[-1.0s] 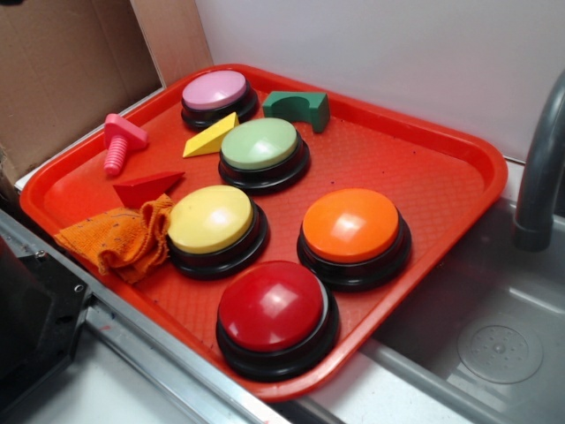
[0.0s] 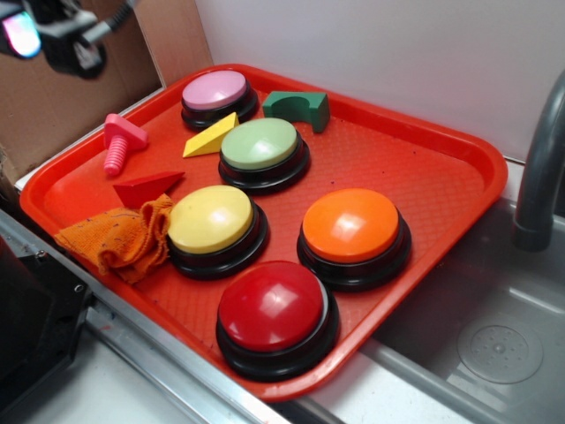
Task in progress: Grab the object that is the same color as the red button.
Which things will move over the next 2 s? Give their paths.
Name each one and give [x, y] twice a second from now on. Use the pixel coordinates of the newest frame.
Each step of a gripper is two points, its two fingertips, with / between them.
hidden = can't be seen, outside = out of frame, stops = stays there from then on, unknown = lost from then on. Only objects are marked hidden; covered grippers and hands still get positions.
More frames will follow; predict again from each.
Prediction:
robot's right gripper: [36, 55]/[90, 70] [94, 130]/[143, 145] [115, 176]/[162, 189] [117, 193]/[164, 206] [118, 199]/[154, 209]

